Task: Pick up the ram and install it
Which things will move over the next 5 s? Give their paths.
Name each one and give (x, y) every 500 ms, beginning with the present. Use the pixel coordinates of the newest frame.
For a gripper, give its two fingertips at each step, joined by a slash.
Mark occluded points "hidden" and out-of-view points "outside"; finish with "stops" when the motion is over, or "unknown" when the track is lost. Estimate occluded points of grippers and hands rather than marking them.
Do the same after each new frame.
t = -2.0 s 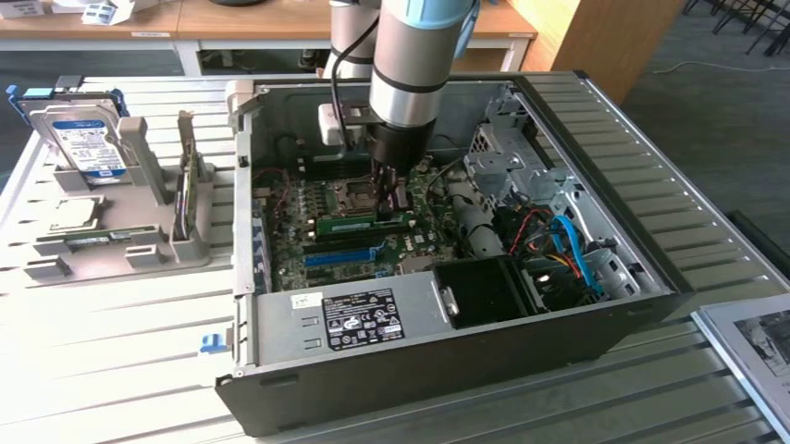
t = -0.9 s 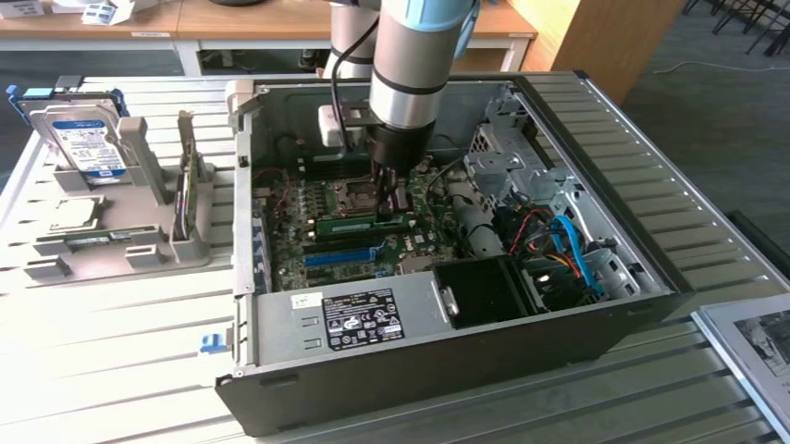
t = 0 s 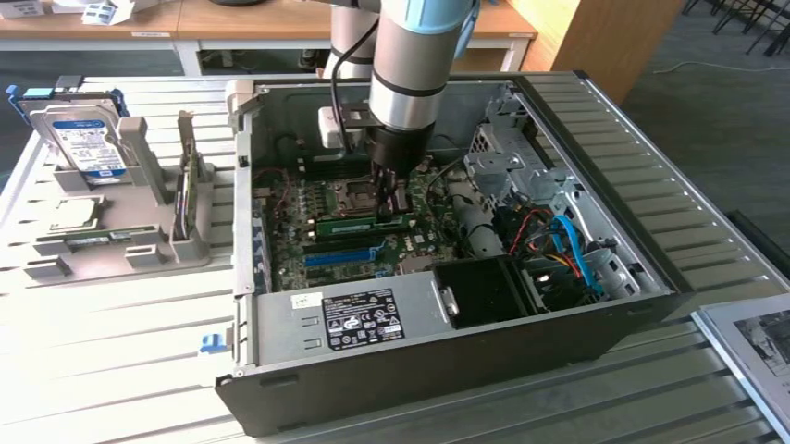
black robot gripper: (384, 222)/(384, 217) (384, 224)/(384, 219) (384, 224)/(384, 219) (384, 224)/(384, 219) (384, 223)/(384, 219) (384, 221)/(384, 217) (384, 217)/(384, 212) (385, 212)/(385, 208) (385, 208)/(385, 203) (386, 203)/(386, 198) (387, 198)/(387, 193)

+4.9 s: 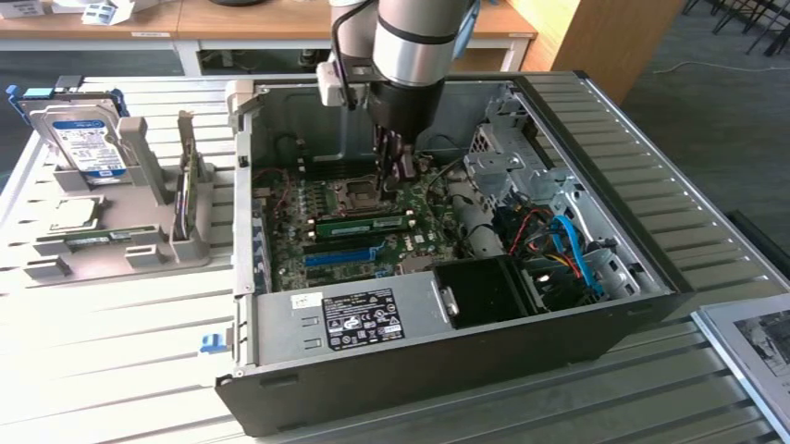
black robot gripper: (386, 199)/(386, 194) (387, 194)/(387, 189) (388, 189)/(388, 184) (389, 184)/(389, 179) (390, 180)/(390, 175) (390, 177)/(390, 172) stops

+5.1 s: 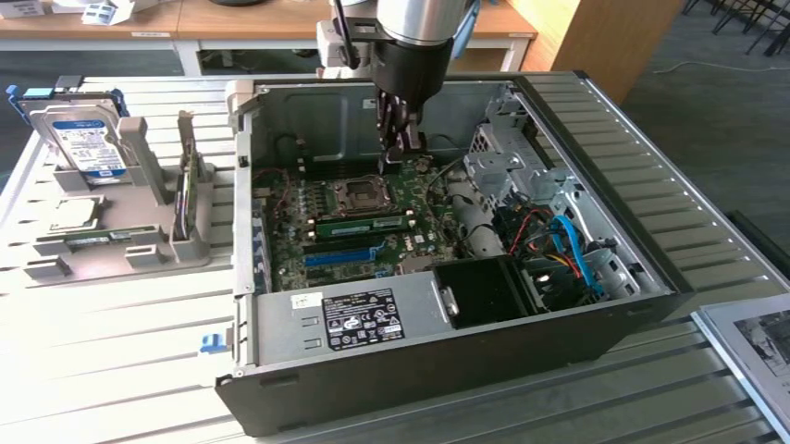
black robot gripper: (390, 174)/(390, 166) (394, 173)/(394, 166) (399, 172)/(398, 165) (405, 171)/(404, 164) (405, 172)/(404, 165) (405, 174)/(404, 166) (404, 176)/(403, 169) (403, 179)/(402, 172) (403, 183)/(402, 175) (402, 186)/(401, 179) (402, 190)/(400, 182)

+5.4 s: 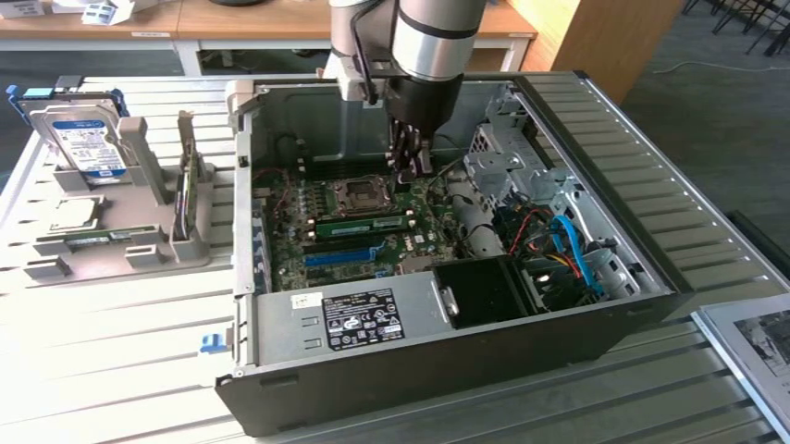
black robot gripper: (401, 192)/(400, 185) (401, 195)/(400, 188) (400, 199)/(399, 191) (400, 202)/(399, 194) (400, 205)/(399, 198) (399, 208)/(397, 201) (399, 212)/(397, 204) (399, 213)/(397, 206) (399, 213)/(397, 206) (403, 213)/(402, 206) (407, 214)/(406, 206)

